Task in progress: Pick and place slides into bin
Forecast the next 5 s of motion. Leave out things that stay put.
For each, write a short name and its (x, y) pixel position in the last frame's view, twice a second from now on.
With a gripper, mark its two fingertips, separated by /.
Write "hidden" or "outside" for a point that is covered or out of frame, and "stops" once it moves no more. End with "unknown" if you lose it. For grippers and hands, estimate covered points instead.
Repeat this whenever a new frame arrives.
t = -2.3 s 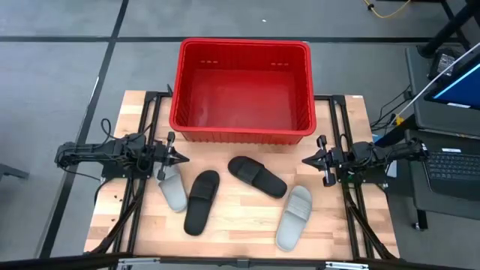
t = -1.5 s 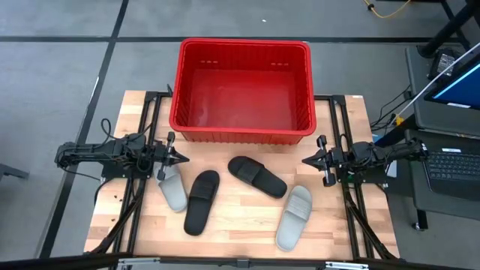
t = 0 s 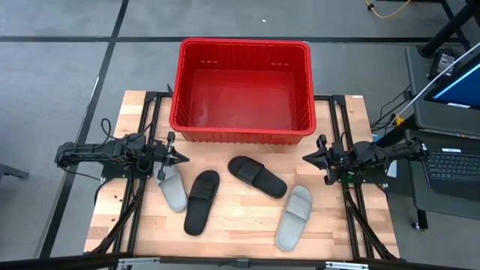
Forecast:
left gripper: (190, 159)/(190, 160) (189, 154)/(189, 156) (188, 149)/(188, 151) (186, 146)/(186, 148) (195, 151)/(195, 153) (200, 162)/(200, 163) (205, 172)/(205, 174) (206, 172)/(205, 174) (206, 172)/(205, 175) (206, 175)/(205, 177) (204, 181)/(204, 184)
right gripper: (302, 157)/(302, 159) (303, 154)/(303, 156) (304, 153)/(304, 155) (303, 155)/(303, 157) (300, 157)/(300, 160) (295, 172)/(295, 174) (289, 187)/(289, 189) (277, 179)/(279, 184) (262, 178)/(266, 186) (253, 176)/(258, 187) (252, 175)/(258, 186)

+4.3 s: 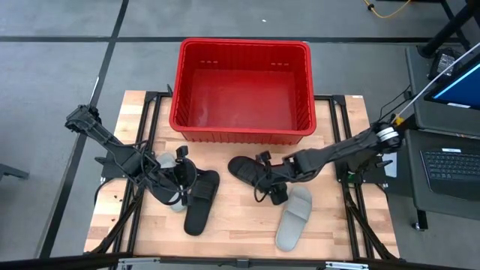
left gripper: (206, 173)/(205, 175) (205, 179)/(204, 181) (204, 185)/(204, 187) stops
right gripper: (253, 177)/(258, 187) (252, 176)/(258, 186) (251, 174)/(257, 186) (251, 170)/(257, 182) (250, 170)/(256, 181) (249, 171)/(255, 182) (249, 171)/(255, 182) (250, 172)/(255, 182) (251, 173)/(254, 180) (250, 173)/(252, 178) (246, 173)/(248, 177)

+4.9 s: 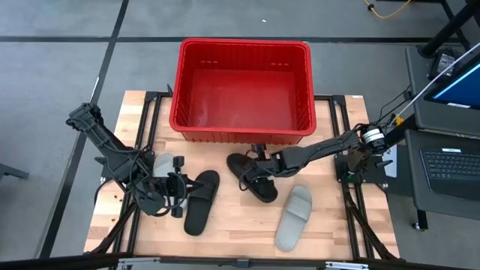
black slide sandal: (252, 178) (239, 175) (236, 158) (246, 126) (263, 103) (280, 87) (286, 79) (285, 83) (284, 93) (283, 100) (283, 104)
left gripper: (204, 184)/(204, 187) (204, 184)/(204, 186) (205, 180)/(205, 182) (207, 171)/(207, 174) (207, 158)/(207, 160) (204, 129)/(204, 131) (200, 108)/(200, 110) (202, 102)/(202, 105) stops
right gripper: (248, 174)/(251, 178) (235, 170)/(238, 173) (234, 152)/(236, 155) (243, 121)/(245, 124) (261, 98)/(262, 102) (280, 82)/(279, 86) (287, 76)/(286, 79) (287, 79)/(285, 82) (285, 89)/(283, 92) (284, 95)/(283, 98) (283, 99)/(282, 102)

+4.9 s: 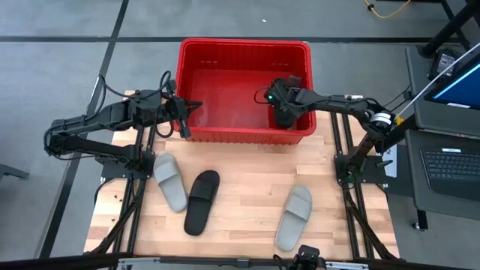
right gripper: (283, 99)/(282, 102) (283, 100)/(282, 103) (283, 100)/(282, 103) (284, 103)/(283, 106) (284, 103)/(283, 107) (284, 103)/(283, 107) (286, 102)/(281, 109) (286, 101)/(280, 109) (286, 101)/(279, 110) (286, 97)/(278, 107) (287, 89)/(278, 99)

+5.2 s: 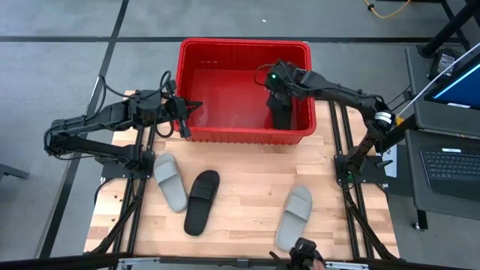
left gripper: (203, 103)/(203, 104) (203, 100)/(203, 103) (195, 101)/(195, 103) (188, 122)/(188, 124) (190, 141)/(190, 144) (198, 173)/(198, 175) (191, 197)/(191, 200) (191, 203)/(192, 207) (191, 198)/(193, 206) (191, 199)/(196, 210) (194, 201)/(201, 212)
right gripper: (287, 84)/(278, 94) (283, 76)/(275, 87) (263, 87)/(259, 99) (244, 123)/(243, 128) (249, 148)/(249, 150) (261, 165)/(261, 167) stops

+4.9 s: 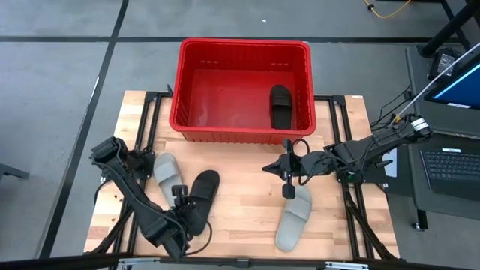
black slide sandal: (202, 202) (202, 202) (202, 202) (202, 202) (203, 200) (211, 189) (218, 178) (223, 161) (224, 143) stops
left gripper: (194, 201)/(201, 212) (193, 202)/(201, 213) (196, 196)/(202, 208) (198, 193)/(203, 204) (200, 191)/(203, 197) (207, 179)/(210, 184) (215, 167)/(217, 172) (218, 150)/(220, 155) (219, 133)/(221, 138) stops
right gripper: (262, 168)/(262, 170) (263, 171)/(263, 173) (263, 171)/(263, 173) (263, 171)/(263, 173) (262, 171)/(262, 173) (261, 170)/(261, 172) (259, 168)/(259, 171) (257, 159)/(257, 162) (249, 147)/(249, 150) (232, 135)/(230, 148) (226, 128)/(223, 143)

